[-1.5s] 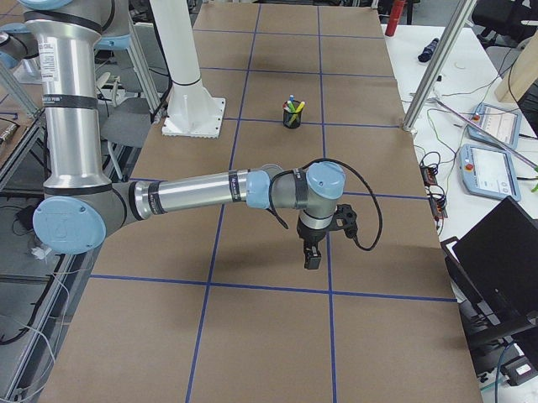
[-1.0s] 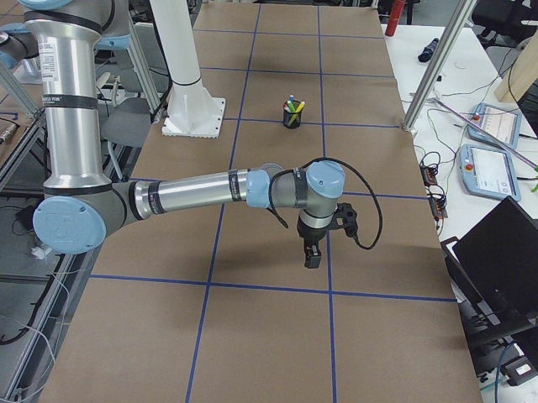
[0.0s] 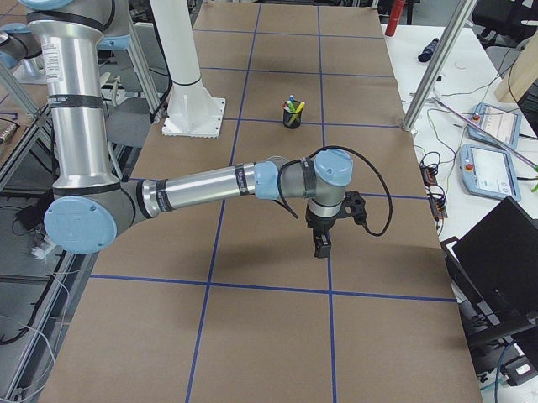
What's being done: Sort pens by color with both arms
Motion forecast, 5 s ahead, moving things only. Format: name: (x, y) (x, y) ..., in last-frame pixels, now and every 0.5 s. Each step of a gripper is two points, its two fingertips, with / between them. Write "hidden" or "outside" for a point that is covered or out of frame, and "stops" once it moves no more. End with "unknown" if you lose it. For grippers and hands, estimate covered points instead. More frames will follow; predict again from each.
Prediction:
robot's left gripper: outside outside (331, 10)/(329, 16) (323, 31)/(321, 37) (312, 52)/(309, 60) (309, 75)/(304, 86) (301, 88)/(297, 96) (296, 93)/(292, 99) (295, 94)/(292, 100) stops
robot's right gripper: (311, 228)/(318, 255) (319, 218)/(328, 244) (328, 202)/(336, 226) (331, 189)/(338, 213) stops

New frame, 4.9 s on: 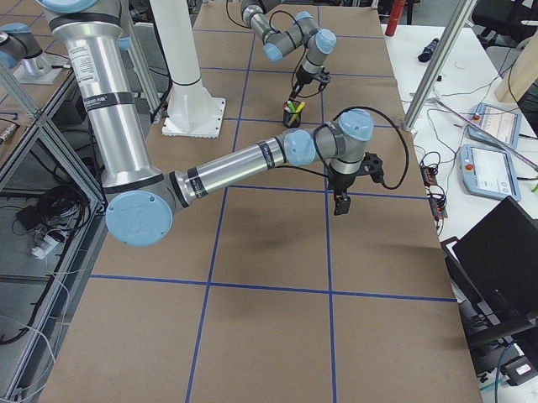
blue pen: (291, 110) (291, 109) (290, 108) (290, 102) (290, 91) (298, 83) (312, 79) (322, 76) hidden hidden hidden
robot's left gripper: (292, 96)/(289, 101) (292, 97)/(289, 101) (291, 96)/(289, 98) (288, 90)/(286, 92) (286, 78)/(285, 80) (295, 64)/(294, 66) (305, 58)/(305, 60) (320, 65)/(321, 67) (331, 85)/(332, 87) (337, 109)/(339, 111) (337, 124)/(339, 125)

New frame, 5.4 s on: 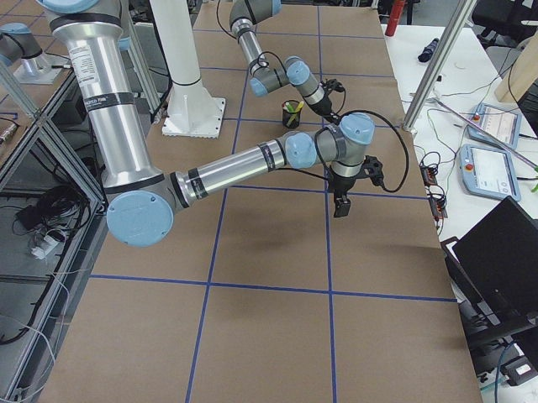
robot's left gripper: (338, 128)/(340, 129) (336, 131)/(338, 133) (332, 130)/(338, 135) (331, 119)/(337, 129) (328, 88)/(330, 99) (326, 53)/(324, 63) (327, 30)/(322, 39) (328, 17)/(321, 26) stops
robot's right gripper: (330, 193)/(337, 216) (331, 194)/(338, 217) (331, 193)/(338, 216) (335, 185)/(341, 208) (336, 173)/(342, 195) (330, 150)/(334, 170) (318, 123)/(315, 141) (301, 109)/(291, 124) (291, 102)/(277, 115) (287, 102)/(275, 112) (290, 98)/(276, 110)

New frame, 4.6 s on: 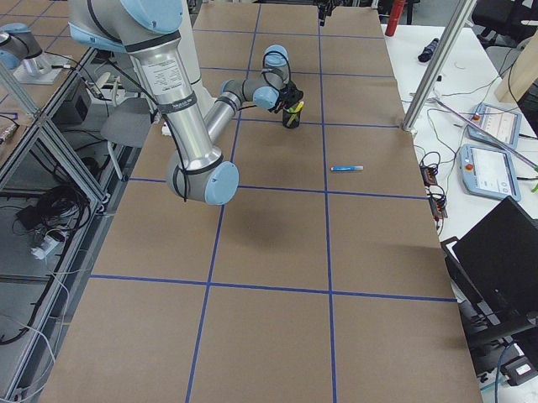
robot's right gripper: (287, 102)/(275, 112) (290, 98)/(276, 110) (290, 102)/(278, 112) (289, 103)/(280, 110) (287, 103)/(280, 108) (287, 104)/(281, 109) (285, 103)/(282, 105) (286, 96)/(283, 98) (291, 86)/(288, 88) (296, 76)/(293, 79) (306, 88)/(304, 91)

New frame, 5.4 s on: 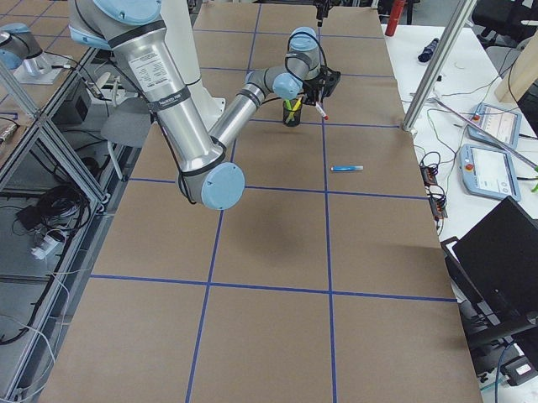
white marker with red cap: (319, 108) (336, 121) (347, 132) (349, 140) (350, 148) (348, 153) stops
robot's left gripper: (324, 18)/(319, 26) (324, 18)/(319, 26) (325, 18)/(319, 26) (325, 18)/(319, 26) (324, 20)/(318, 29) (323, 21)/(317, 30) (323, 22)/(317, 30) (322, 25)/(317, 34) (315, 40)/(313, 48) (309, 56)/(305, 65) (305, 68)/(302, 78)
robot's right gripper: (317, 102)/(314, 105) (332, 115)/(331, 118) (343, 124)/(342, 127) (344, 132)/(343, 135) (342, 141)/(341, 143) (339, 143)/(338, 145) (338, 135)/(336, 147) (343, 126)/(341, 141) (351, 125)/(349, 142) (356, 128)/(355, 146) (361, 133)/(361, 152)

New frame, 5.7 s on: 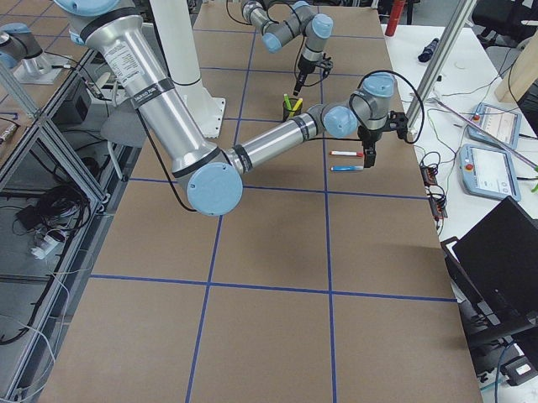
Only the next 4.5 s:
green pen: (291, 110) (291, 110) (291, 110) (291, 109) (291, 107) (295, 92) (299, 77) (317, 85) (333, 94) hidden
robot's left gripper: (299, 86)/(294, 95) (291, 92)/(287, 99) (287, 95)/(283, 101) (284, 97)/(282, 101) (283, 95)/(281, 97) (279, 81)/(277, 83) (287, 67)/(286, 69) (306, 75)/(305, 77) (324, 94)/(325, 96) (339, 113)/(339, 116)

